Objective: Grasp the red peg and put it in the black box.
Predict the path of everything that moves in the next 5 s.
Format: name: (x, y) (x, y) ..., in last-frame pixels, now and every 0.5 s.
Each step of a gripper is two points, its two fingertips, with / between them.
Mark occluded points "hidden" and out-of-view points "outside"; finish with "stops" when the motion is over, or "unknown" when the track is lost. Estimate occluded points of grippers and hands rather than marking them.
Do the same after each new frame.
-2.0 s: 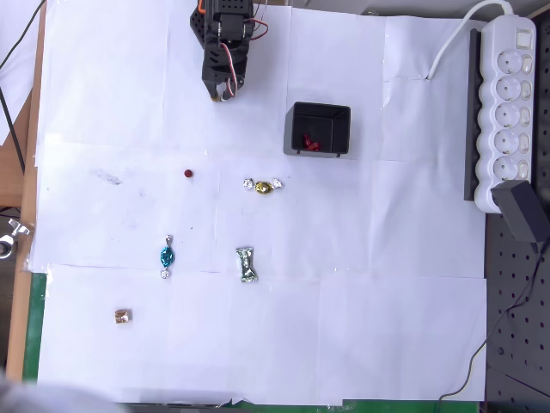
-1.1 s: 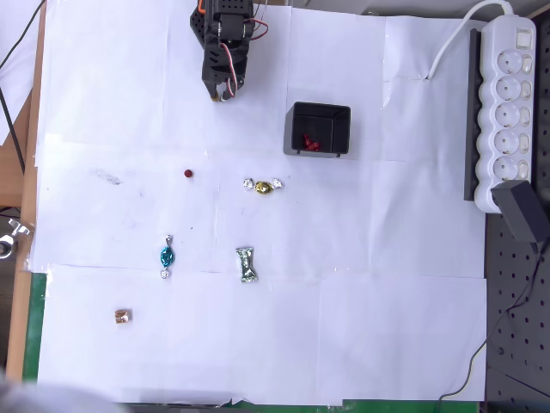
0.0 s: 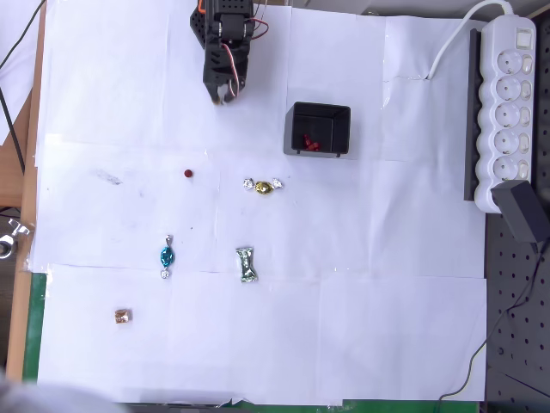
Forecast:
black robot gripper: (217, 103)/(224, 103) (211, 139)/(219, 139) (208, 144)/(216, 145) (205, 149)/(211, 150) (201, 152)/(208, 153) (199, 153)/(206, 153) (196, 154)/(203, 155) (194, 157)/(203, 158) (192, 158)/(223, 161) (180, 159)/(220, 166) (173, 162)/(214, 172)

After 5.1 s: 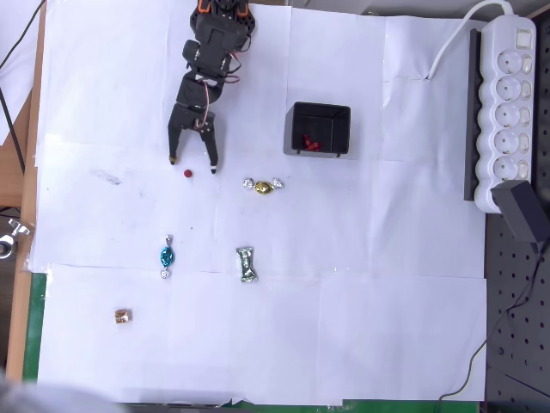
black robot gripper: (173, 163)/(214, 173) (174, 169)/(214, 177) (174, 171)/(216, 180) (175, 173)/(217, 181) (175, 173)/(220, 179) (176, 173)/(223, 178) (176, 173)/(216, 179) (177, 173)/(209, 180) (179, 174)/(204, 180) (182, 175)/(199, 178) (183, 176)/(195, 178)

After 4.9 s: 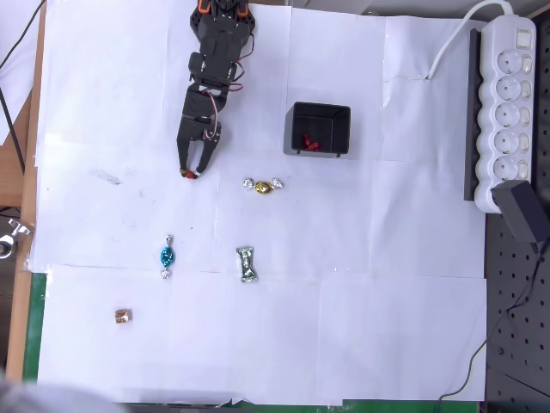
small red peg: (190, 175) (187, 178) (180, 191) (198, 188) (246, 154) (302, 129) (320, 127) (321, 130) (317, 133) (313, 137) (313, 137)
black robot gripper: (184, 176)/(195, 177) (181, 178)/(192, 181) (174, 190)/(185, 194) (193, 184)/(205, 188) (242, 151)/(253, 154) (295, 127)/(308, 128) (313, 125)/(326, 124) (314, 125)/(326, 124) (310, 123)/(322, 123) (306, 121)/(317, 121) (248, 126)/(256, 125)

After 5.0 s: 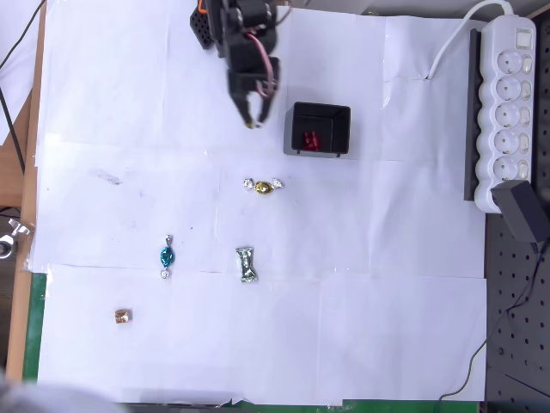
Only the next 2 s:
black robot gripper: (250, 127)/(258, 126) (220, 121)/(228, 122) (213, 111)/(220, 111) (212, 105)/(219, 105) (212, 99)/(220, 99)

